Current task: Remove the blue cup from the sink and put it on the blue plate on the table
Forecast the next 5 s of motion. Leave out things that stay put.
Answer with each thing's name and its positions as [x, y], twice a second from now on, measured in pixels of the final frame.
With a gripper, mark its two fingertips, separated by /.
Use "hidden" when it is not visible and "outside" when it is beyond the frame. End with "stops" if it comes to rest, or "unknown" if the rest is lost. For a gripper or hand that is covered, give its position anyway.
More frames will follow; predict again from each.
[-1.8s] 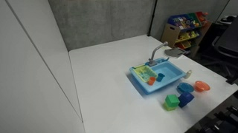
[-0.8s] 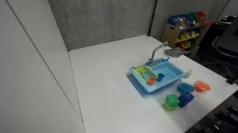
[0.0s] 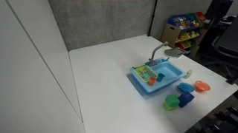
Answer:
orange cup: [151, 81] [151, 81] [151, 81] [151, 81] [151, 81] [151, 81] [151, 81] [151, 81] [151, 81] [151, 81] [140, 88]
gripper: [214, 28]/[205, 30] [190, 40]/[180, 43] [178, 49]/[169, 53] [176, 51]/[168, 55] [172, 55]/[164, 58] [166, 60]/[158, 64] [164, 66]/[156, 70] [164, 69]/[155, 73] [164, 72]/[154, 76] stops

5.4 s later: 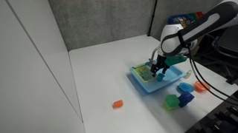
blue cup: [160, 77] [163, 75] [166, 73] [171, 72] [177, 71] [181, 73] [184, 77] [187, 81] stops
orange cup: [118, 104] [110, 107] [102, 109] [99, 110] stops
gripper: [163, 74]/[154, 76] [164, 78]/[157, 80] [166, 77]/[162, 78] [173, 71]/[169, 72] [178, 71]/[174, 71] [183, 76]/[179, 76] [188, 83]/[183, 83] [189, 84]/[184, 84] [189, 84]/[185, 84] stops

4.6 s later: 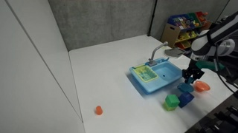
blue cup: [189, 81] [187, 82] [186, 85] stops
gripper: [191, 84]/[186, 83] [190, 84]/[185, 84] [189, 87]/[184, 87] [193, 87]/[182, 86] [197, 85]/[184, 85] [202, 80]/[189, 79] [209, 70]/[196, 71] [213, 69]/[200, 70] [213, 68]/[200, 70] [220, 58]/[207, 60] [226, 50]/[214, 53]

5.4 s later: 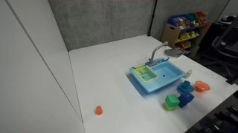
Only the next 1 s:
gripper: [229, 47]/[220, 50] outside/[233, 41] outside

